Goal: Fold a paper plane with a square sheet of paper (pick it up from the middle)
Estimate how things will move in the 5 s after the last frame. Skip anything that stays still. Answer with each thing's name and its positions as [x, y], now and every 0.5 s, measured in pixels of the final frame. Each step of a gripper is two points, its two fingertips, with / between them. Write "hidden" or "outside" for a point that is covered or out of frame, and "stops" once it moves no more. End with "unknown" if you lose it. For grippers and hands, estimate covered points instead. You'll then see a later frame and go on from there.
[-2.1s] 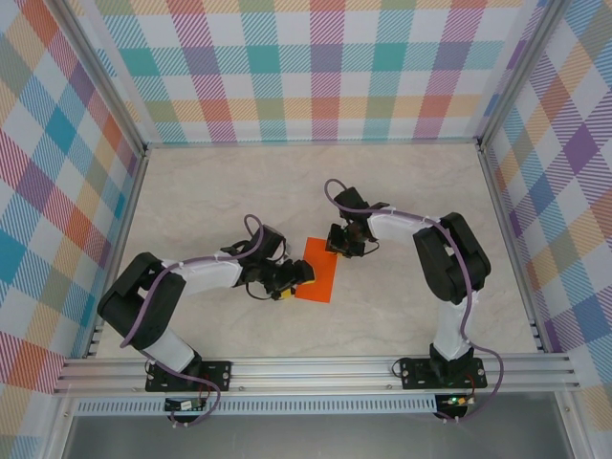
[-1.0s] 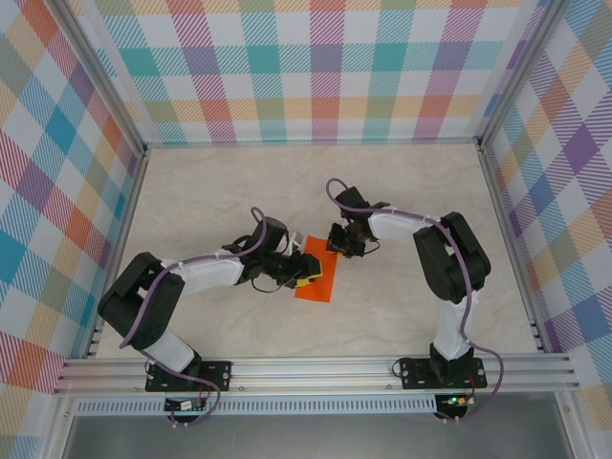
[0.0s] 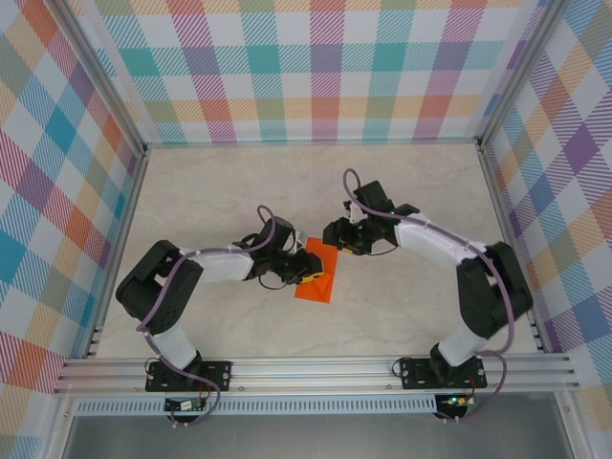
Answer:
robot's right gripper: [324, 243]/[337, 248] [332, 278]/[343, 284] [328, 274]/[333, 278] [328, 272]/[328, 272] [330, 272]/[330, 272] [331, 274]/[331, 274] [330, 273]/[331, 274] [332, 274]/[332, 274] [331, 273]/[332, 274] [331, 274]/[332, 274] [334, 269]/[339, 271]

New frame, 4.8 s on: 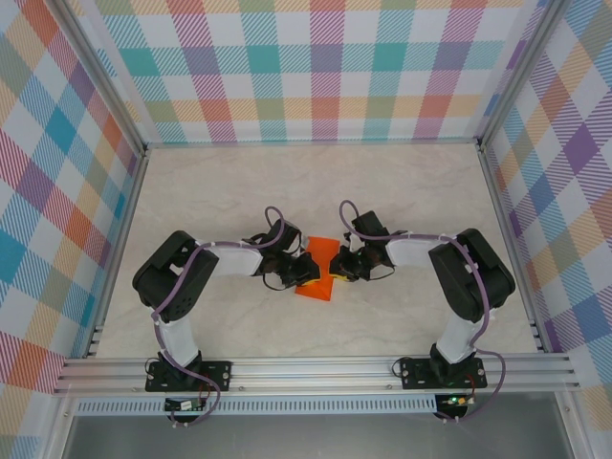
robot's left gripper: [318, 280]/[320, 279] [318, 280]/[319, 279] [318, 280]/[319, 280] [318, 279]/[319, 278] [313, 274]/[314, 274] [306, 268]/[308, 268] [294, 254]/[296, 253] [311, 263]/[313, 262] [313, 269]/[313, 268] stops
robot's right gripper: [330, 273]/[334, 275] [335, 266]/[338, 267] [329, 275]/[330, 275] [331, 275]/[332, 275] [331, 275]/[332, 275] [332, 276]/[332, 276] [332, 276]/[332, 276] [331, 275]/[332, 276] [333, 273]/[334, 273] [319, 281]/[320, 281] [319, 286]/[320, 287]

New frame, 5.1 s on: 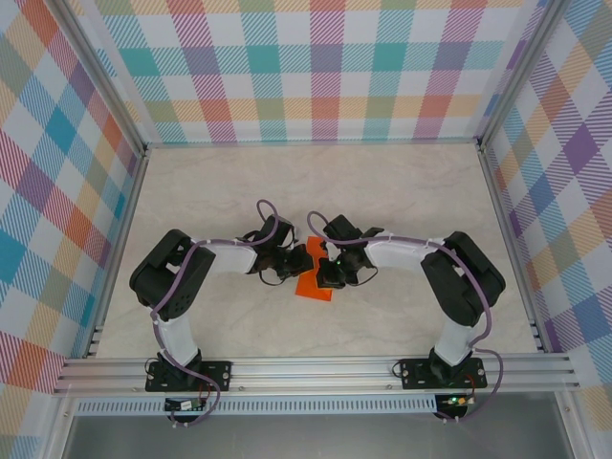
robot's right gripper: [320, 287]/[321, 287] [321, 289]/[321, 289] [319, 294]/[321, 294] [323, 295]/[324, 295] [322, 296]/[323, 296] [326, 300]/[326, 300] [326, 299]/[326, 299] [316, 285]/[317, 285] [315, 283]/[315, 283] [325, 298]/[326, 298] [319, 286]/[320, 286]

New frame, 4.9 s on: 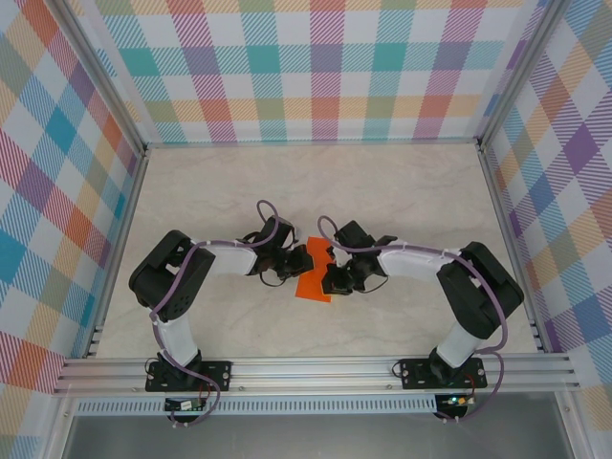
robot's left gripper: [312, 269]/[312, 269] [312, 269]/[312, 269] [312, 269]/[312, 269] [312, 268]/[312, 268] [312, 271]/[312, 271] [320, 281]/[320, 281] [311, 272]/[313, 271] [298, 255]/[302, 253] [281, 256]/[295, 249] [299, 266]/[309, 260] [310, 262]/[316, 259]
robot's right gripper: [324, 293]/[325, 293] [318, 290]/[318, 290] [334, 306]/[334, 306] [327, 289]/[327, 289] [328, 290]/[328, 290] [328, 290]/[329, 290] [329, 290]/[329, 290] [328, 288]/[328, 288] [327, 271]/[337, 273] [331, 264]/[344, 267] [329, 266]/[339, 269]

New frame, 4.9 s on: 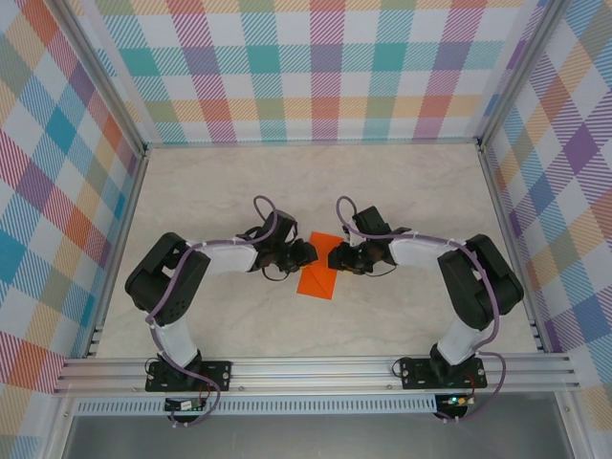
orange folded paper: [320, 266] [320, 266] [320, 266] [320, 264] [320, 264] [321, 264] [318, 260] [309, 251] [293, 244] [280, 240] [287, 246]
robot's left gripper: [311, 262]/[317, 259] [308, 265]/[313, 262] [307, 265]/[313, 262] [303, 271]/[313, 266] [311, 271]/[319, 266] [317, 266]/[323, 263] [321, 266]/[322, 265] [303, 240]/[303, 240] [277, 232]/[277, 232] [291, 253]/[291, 253] [304, 257]/[321, 263]
robot's right gripper: [329, 265]/[339, 268] [329, 266]/[338, 268] [329, 267]/[333, 268] [335, 265]/[335, 266] [337, 266]/[337, 266] [337, 266]/[338, 266] [333, 252]/[346, 256] [352, 234]/[383, 240] [370, 235]/[403, 243] [379, 234]/[412, 245] [381, 232]/[413, 244]

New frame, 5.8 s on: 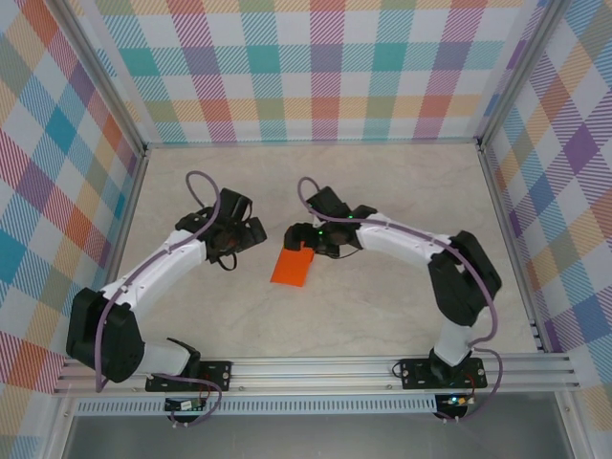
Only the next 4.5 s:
orange folded paper: [296, 256] [296, 258] [303, 264] [312, 271] stops
robot's left gripper: [223, 249]/[255, 234] [208, 255]/[237, 236] [215, 256]/[243, 237] [267, 258]/[284, 249] [306, 264]/[315, 261] [299, 266]/[305, 264] stops
robot's right gripper: [290, 245]/[316, 249] [261, 259]/[284, 262] [281, 289]/[301, 279] [314, 261]/[340, 261] [330, 265]/[354, 274] [327, 274]/[347, 282] [327, 280]/[344, 287] [325, 285]/[340, 290] [327, 286]/[343, 291] [323, 288]/[338, 292]

